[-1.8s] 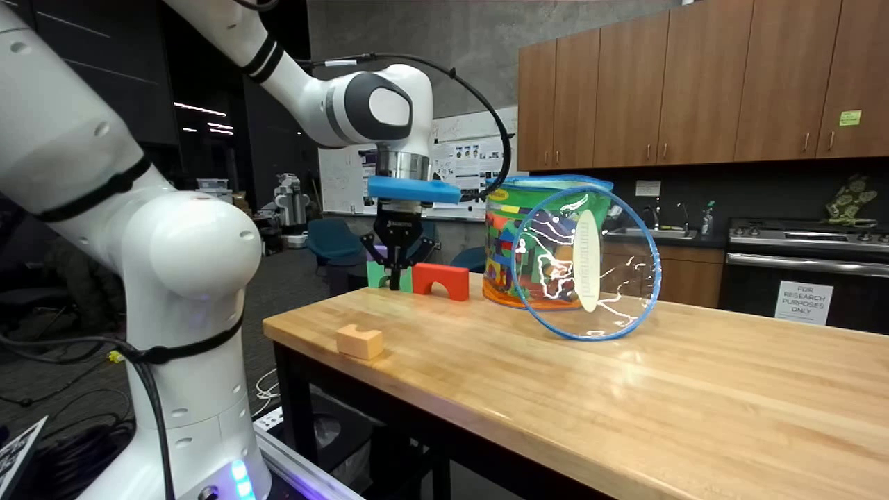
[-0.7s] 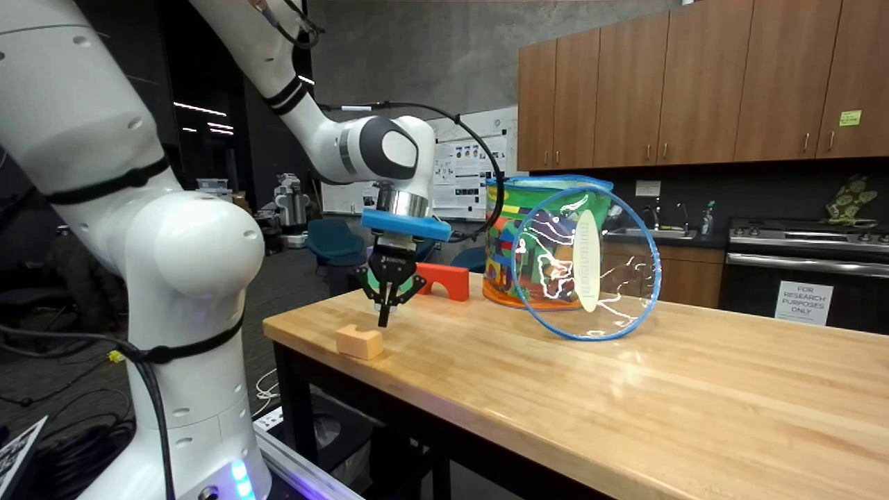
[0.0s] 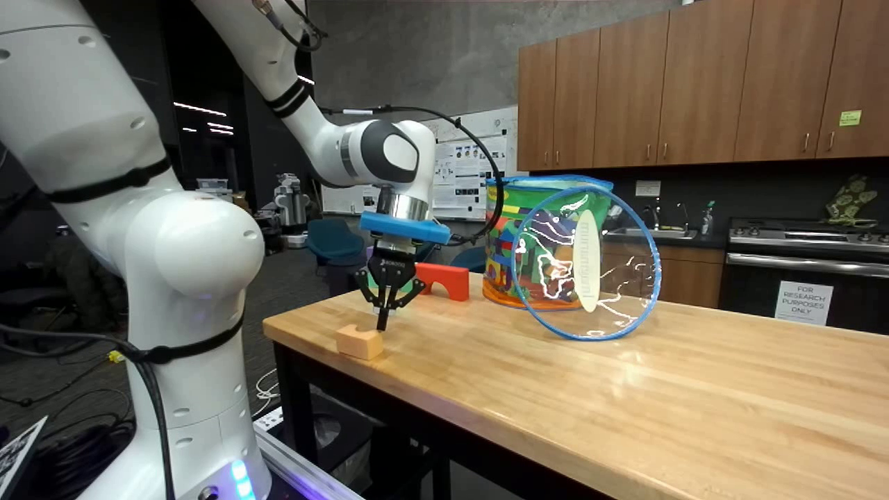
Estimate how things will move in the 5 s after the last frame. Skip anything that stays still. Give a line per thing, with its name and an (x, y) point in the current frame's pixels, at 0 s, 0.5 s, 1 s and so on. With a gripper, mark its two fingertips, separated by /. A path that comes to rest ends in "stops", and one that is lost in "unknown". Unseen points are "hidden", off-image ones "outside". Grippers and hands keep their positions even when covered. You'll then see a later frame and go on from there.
gripper: (382, 331)/(381, 331) (381, 333)/(380, 333) (384, 333)/(384, 333) (386, 333)/(386, 333) (382, 345)/(382, 345) (386, 313)/(385, 313) (389, 296)/(368, 295) (387, 300)/(344, 294) (385, 309)/(341, 302) (391, 321)/(348, 315) (392, 334)/(348, 327)

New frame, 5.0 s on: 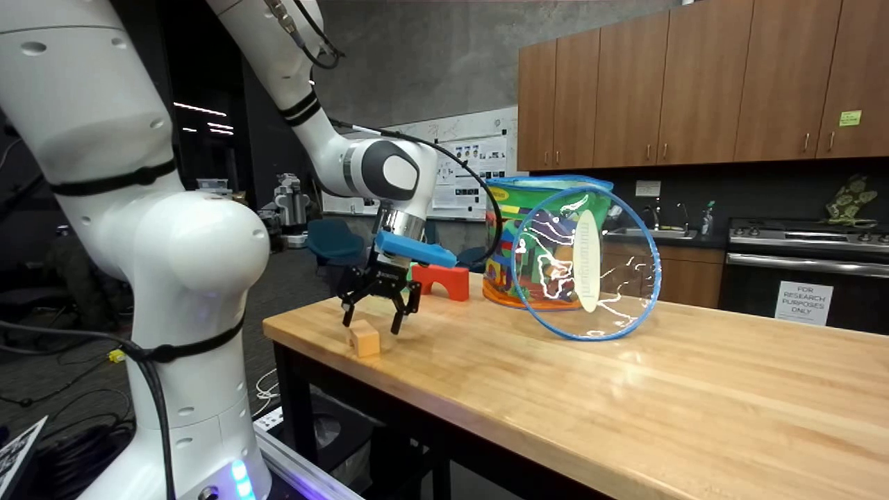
orange arch block: (363, 337) (373, 335) (386, 327) (385, 297) (388, 272) (393, 252) (392, 246) (396, 247) (407, 250) stops
gripper: (392, 334)/(348, 327) (393, 340)/(358, 335) (392, 335)/(373, 334) (391, 304)/(373, 305) (392, 276)/(375, 279) (400, 254)/(386, 257) (395, 247)/(384, 250) (402, 252)/(392, 254) (413, 254)/(403, 255) stops

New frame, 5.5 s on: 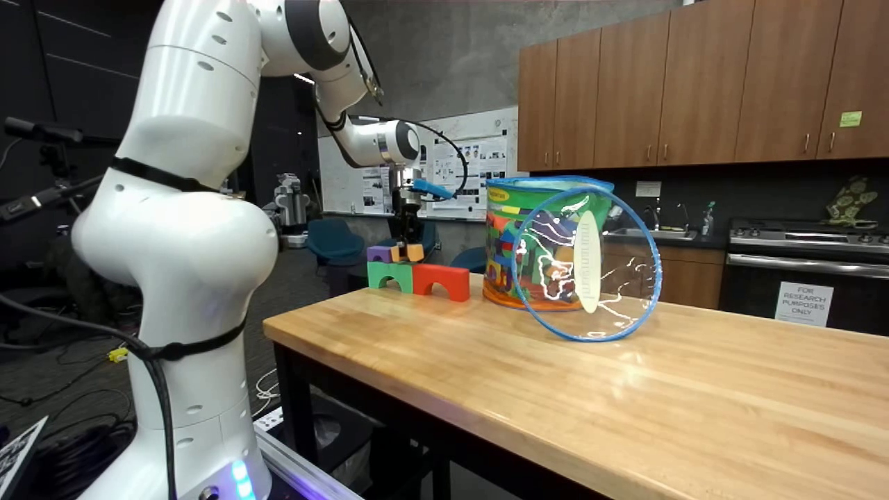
gripper: (412, 257)/(404, 256) (409, 257)/(401, 256) (408, 257)/(400, 256) (407, 258)/(399, 257) (407, 258)/(398, 257) (412, 257)/(400, 256) (418, 254)/(399, 252) (434, 253)/(413, 251) (446, 254)/(424, 253) (454, 258)/(431, 259) (456, 266)/(432, 267)

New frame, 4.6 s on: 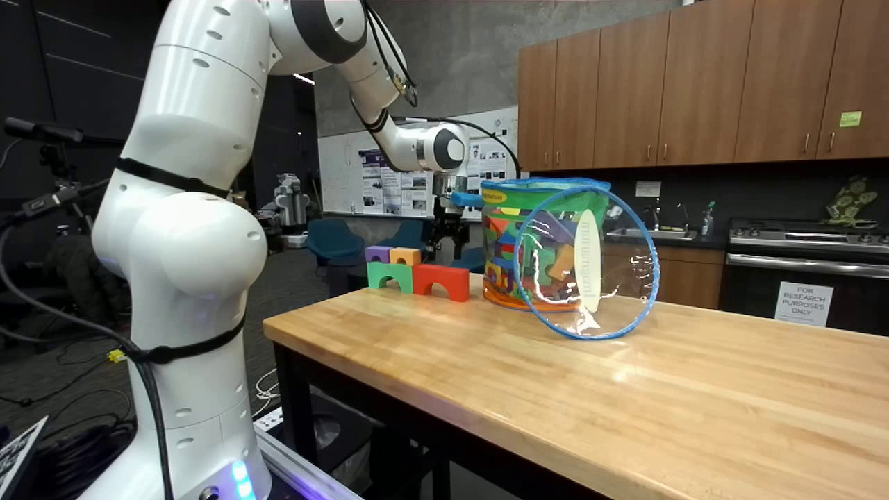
red arch block: (440, 281) (440, 281) (439, 282) (452, 283) (459, 275) (447, 254) (421, 243) (396, 235) (383, 231) stops
clear toy block bag with lid: (565, 254) (571, 254) (574, 255) (583, 256) (589, 257) stops
gripper: (455, 259)/(432, 260) (455, 268)/(431, 269) (448, 279)/(434, 281) (460, 280)/(449, 283) (472, 274)/(460, 277) (456, 252)/(444, 254) (429, 241)/(418, 243) (403, 232)/(394, 234) (390, 228)/(382, 230) (392, 226)/(384, 228) (399, 226)/(391, 228)

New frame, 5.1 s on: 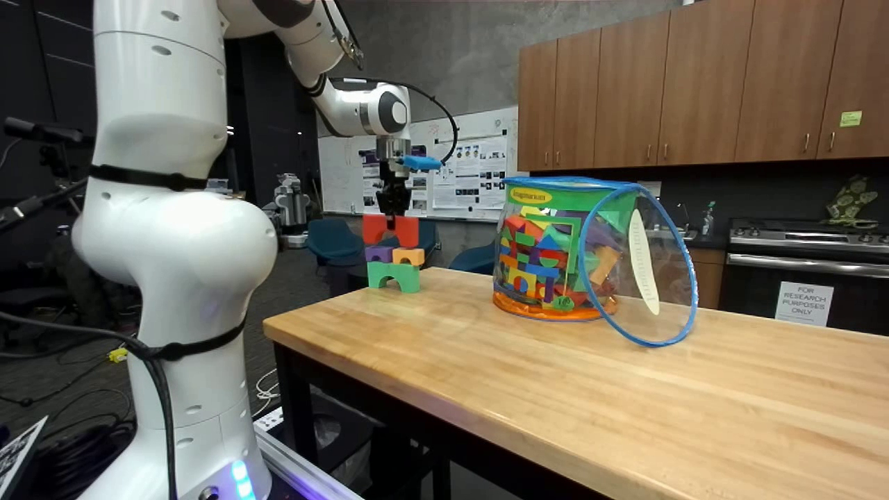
gripper: (399, 227)/(392, 229) (401, 230)/(394, 232) (402, 230)/(395, 232) (407, 228)/(392, 231) (410, 219)/(393, 222) (418, 194)/(400, 197) (447, 168)/(427, 173) (483, 145)/(462, 153) (519, 147)/(495, 157) (550, 159)/(524, 170) (557, 173)/(530, 184)

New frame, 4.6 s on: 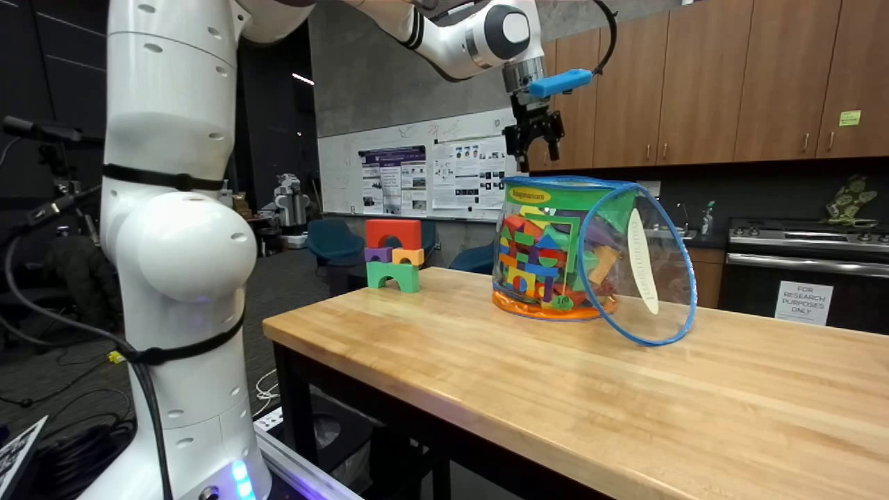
yellow block: hidden hidden hidden hidden hidden hidden hidden hidden (539, 192) (538, 168) (536, 149)
gripper: (553, 161)/(527, 173) (556, 177)/(529, 187) (552, 195)/(523, 203) (547, 209)/(517, 215) (544, 213)/(514, 220) (544, 208)/(515, 218) (543, 208)/(528, 214) (546, 206)/(531, 211) (545, 183)/(530, 189) (542, 156)/(525, 162) (542, 133)/(524, 140)

